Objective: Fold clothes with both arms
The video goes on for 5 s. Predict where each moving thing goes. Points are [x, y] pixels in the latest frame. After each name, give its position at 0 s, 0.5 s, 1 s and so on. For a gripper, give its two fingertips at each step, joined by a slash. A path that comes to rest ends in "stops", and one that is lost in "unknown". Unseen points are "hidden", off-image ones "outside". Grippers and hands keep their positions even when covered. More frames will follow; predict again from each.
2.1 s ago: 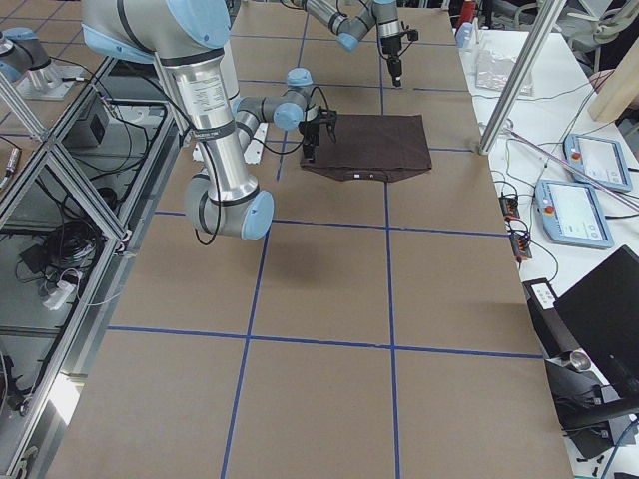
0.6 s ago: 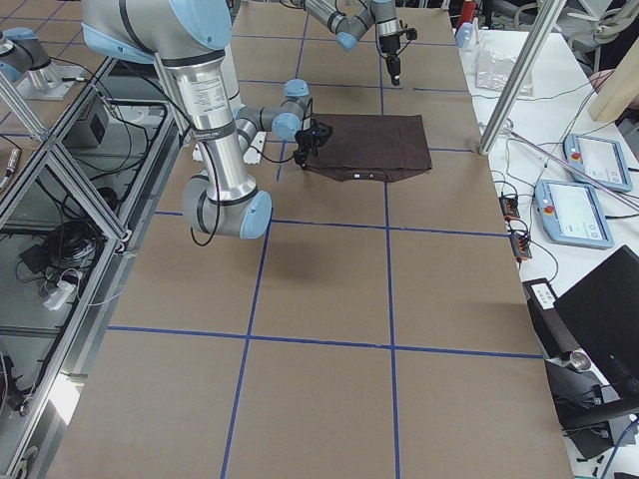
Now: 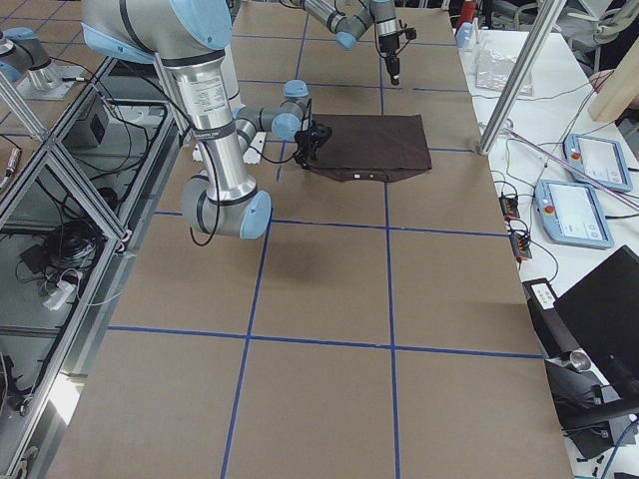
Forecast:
dark brown T-shirt: [367, 146] [367, 146] [366, 146] [363, 147] [361, 148] [359, 149] [358, 149] [358, 149] [356, 149] [353, 149] [351, 149]
robot's left gripper: [393, 84]/[396, 86] [393, 84]/[396, 86] [393, 84]/[396, 86] [382, 84]/[386, 84] [338, 94]/[342, 95] [307, 109]/[313, 112] [293, 115]/[298, 118] [289, 117]/[293, 120] [293, 117]/[297, 119] [296, 118]/[296, 118] [290, 106]/[290, 106]
robot's right gripper: [312, 160]/[305, 169] [313, 161]/[308, 167] [312, 163]/[311, 163] [309, 157]/[308, 157] [301, 152]/[301, 153] [301, 151]/[300, 152] [301, 152]/[300, 153] [300, 152]/[300, 153] [300, 152]/[300, 153] [300, 152]/[300, 153] [292, 145]/[291, 146]

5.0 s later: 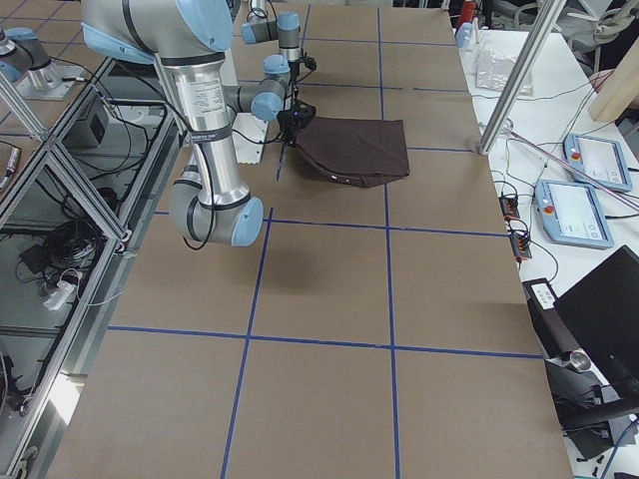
dark brown T-shirt: [350, 149] [353, 150] [356, 151] [359, 151] stops
robot's left gripper: [290, 107]/[290, 107] [298, 96]/[298, 96] [337, 94]/[337, 94] [364, 102]/[364, 102] [394, 103]/[395, 104] [400, 91]/[404, 94] [382, 105]/[382, 106] [362, 124]/[362, 124] [366, 136]/[366, 137] [396, 130]/[396, 130] [420, 109]/[420, 109]
robot's right gripper: [292, 145]/[292, 146] [299, 136]/[298, 137] [339, 137]/[338, 138] [367, 144]/[366, 144] [410, 150]/[404, 159] [429, 146]/[418, 164] [425, 148]/[414, 165] [424, 147]/[412, 165] [414, 156]/[402, 175] [403, 170]/[391, 191] [404, 173]/[393, 194]

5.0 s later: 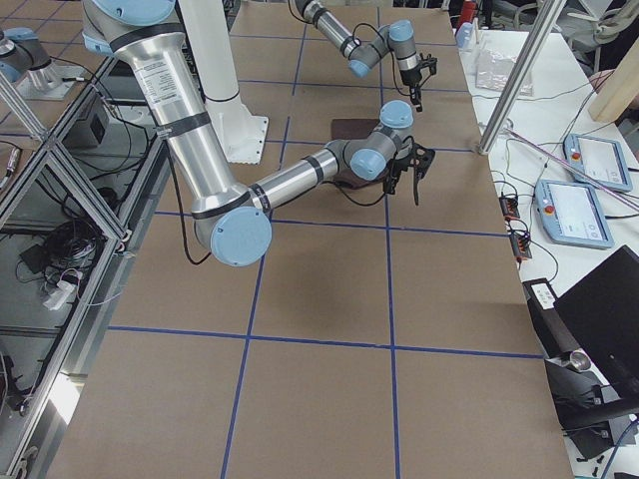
robot's left gripper: [419, 110]/[419, 110] [419, 77]/[419, 77] [414, 32]/[414, 32] outside outside outside/[364, 1] outside outside outside outside outside
robot's right gripper: [404, 172]/[392, 194] [408, 203]/[399, 226] [398, 243]/[395, 271] [362, 265]/[362, 296] [355, 270]/[355, 302] [355, 271]/[354, 304] [351, 277]/[349, 309] [339, 291]/[335, 324] stops

